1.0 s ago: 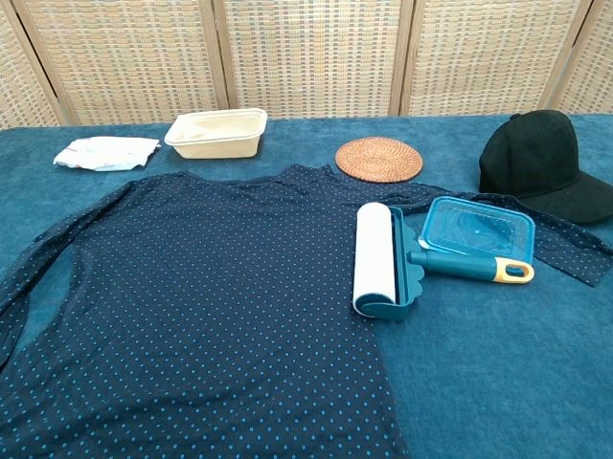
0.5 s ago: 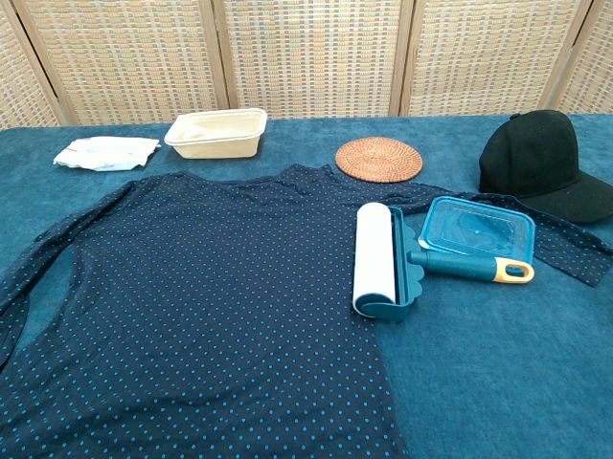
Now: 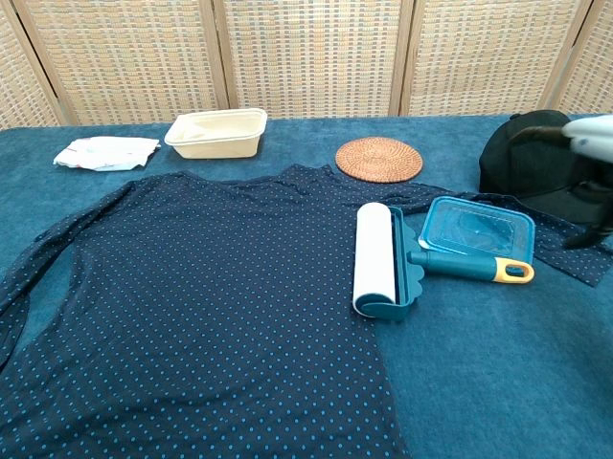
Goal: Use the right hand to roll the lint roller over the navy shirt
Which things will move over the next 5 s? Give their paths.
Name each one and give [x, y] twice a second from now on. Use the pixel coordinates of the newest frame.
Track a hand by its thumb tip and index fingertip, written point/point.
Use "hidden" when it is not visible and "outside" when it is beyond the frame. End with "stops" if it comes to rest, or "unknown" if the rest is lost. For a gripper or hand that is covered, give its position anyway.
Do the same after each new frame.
teal lint roller: [416, 262] [416, 262] [416, 262] [416, 262] [398, 248] [343, 234] [270, 260] [271, 260] [324, 232] [320, 236] [291, 256]
right robot hand: [565, 246]/[510, 142] [474, 277]/[448, 226] [467, 283]/[453, 244] [457, 282]/[444, 251] [446, 258]/[435, 232] [391, 220]/[373, 198] [313, 228]/[291, 214] [307, 226]/[284, 217] [353, 196]/[329, 193] [347, 192]/[322, 194] [320, 200]/[293, 208]

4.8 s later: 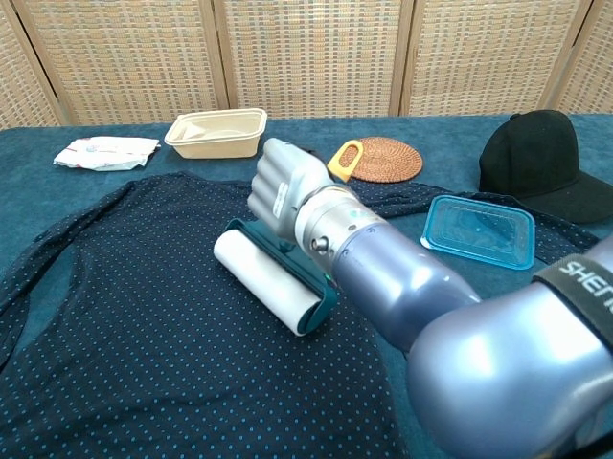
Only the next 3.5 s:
teal lint roller: [288, 256] [294, 254] [324, 238] [340, 233] [296, 272] [279, 295] [285, 296] [285, 296]
right robot hand: [318, 203]/[290, 208] [322, 195]/[296, 206] [352, 175]/[326, 191] [372, 168]/[345, 186] [334, 200]/[305, 220] [324, 215]/[280, 217] [421, 195]/[349, 145] [550, 168]/[464, 85]

